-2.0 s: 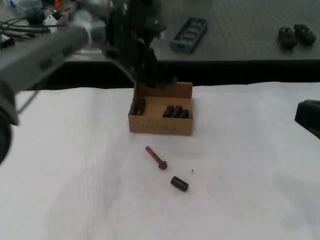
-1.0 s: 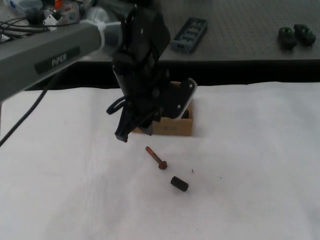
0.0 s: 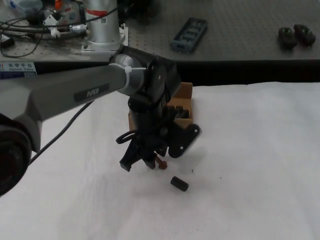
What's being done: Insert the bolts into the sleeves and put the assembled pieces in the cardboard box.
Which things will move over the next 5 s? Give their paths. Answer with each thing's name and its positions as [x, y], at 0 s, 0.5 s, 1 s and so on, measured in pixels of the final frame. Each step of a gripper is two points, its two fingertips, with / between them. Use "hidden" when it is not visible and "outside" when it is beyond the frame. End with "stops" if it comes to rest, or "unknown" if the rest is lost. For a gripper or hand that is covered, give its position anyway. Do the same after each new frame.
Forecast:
copper-colored bolt: [157, 158] [154, 160] [173, 136] [191, 113] [186, 70] [159, 28] [138, 87] [131, 92] [130, 91] [130, 91] [134, 86]
black sleeve: [179, 184] [179, 184] [179, 184] [179, 184] [179, 184] [179, 184] [179, 184] [179, 184] [179, 184] [179, 184] [185, 163]
left gripper: [152, 168]/[163, 156] [154, 169]/[158, 162] [174, 143]/[177, 137] [194, 118]/[195, 112] [190, 71]/[191, 65] [167, 29]/[167, 23] [147, 88]/[146, 80] [140, 93]/[138, 85] [140, 91]/[138, 83] [140, 91]/[138, 83] [143, 86]/[141, 78]
right gripper: outside outside outside outside [269, 227]/[278, 223] [232, 169]/[241, 156] [208, 170]/[219, 160] [184, 180]/[194, 170] [176, 185]/[184, 175] [178, 193]/[183, 184] [181, 171]/[187, 162]

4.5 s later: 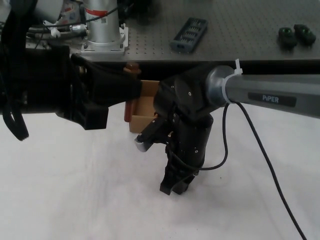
copper-colored bolt: [130, 91] [134, 86] [137, 81] [150, 74] [186, 74] [216, 77] [218, 65] [218, 65] [217, 72] [217, 83] [217, 94]
black sleeve: [179, 184] [185, 163] [191, 142] [207, 133] [224, 138] [221, 138] [217, 134] [215, 123] [214, 121] [215, 123] [216, 124]
left gripper: [140, 91]/[138, 83] [143, 86]/[141, 78] [147, 81]/[145, 73] [160, 73]/[158, 65] [196, 73]/[194, 63] [227, 75]/[224, 64] [229, 63]/[226, 53] [229, 63]/[226, 53] [228, 70]/[226, 60] [227, 82]/[225, 72] [223, 90]/[220, 79]
right gripper: [178, 193]/[183, 184] [181, 171]/[187, 162] [185, 150]/[190, 141] [199, 141]/[204, 130] [215, 149]/[220, 134] [211, 149]/[217, 135] [208, 144]/[213, 130] [204, 133]/[211, 119] [204, 130]/[210, 117] [205, 132]/[211, 119] [206, 133]/[212, 119]

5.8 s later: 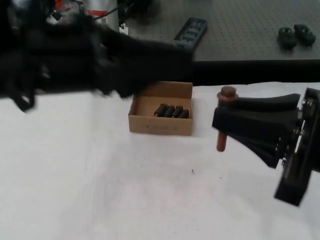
copper-colored bolt: [225, 118] [226, 56] [197, 30] [171, 44] [164, 75] [162, 95] [156, 99] [146, 103] [141, 106] [147, 107] [152, 109]
black sleeve: [226, 111] [227, 50] [199, 24] [173, 39] [165, 69] [163, 90] [158, 93] [147, 100] [142, 104] [149, 105] [153, 107]
left gripper: [192, 70]/[186, 54] [146, 69]/[137, 59] [119, 104]/[109, 95] [110, 116]/[99, 108] [109, 119]/[98, 111] [108, 123]/[98, 115] [107, 127]/[97, 118] [107, 130]/[97, 121] [106, 127]/[96, 118] [74, 122]/[62, 113] [26, 123]/[13, 119]
right gripper: [214, 118]/[221, 106] [215, 53]/[222, 46] [188, 26]/[194, 20] [164, 41]/[169, 35] [158, 71]/[163, 66] [156, 91]/[162, 86] [151, 95]/[158, 90] [148, 97]/[156, 92] [148, 91]/[157, 85] [161, 56]/[171, 50] [214, 36]/[225, 29]

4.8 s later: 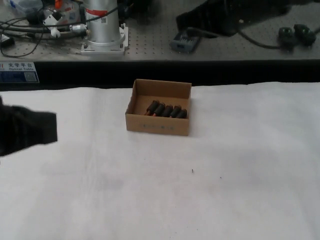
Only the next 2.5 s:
left gripper: [38, 119]/[24, 111] [18, 129]/[5, 127] [15, 140]/[3, 137] [15, 140]/[3, 137] outside outside
right gripper: [177, 25]/[187, 19] [252, 50]/[264, 43] [299, 76]/[311, 70] outside outside outside

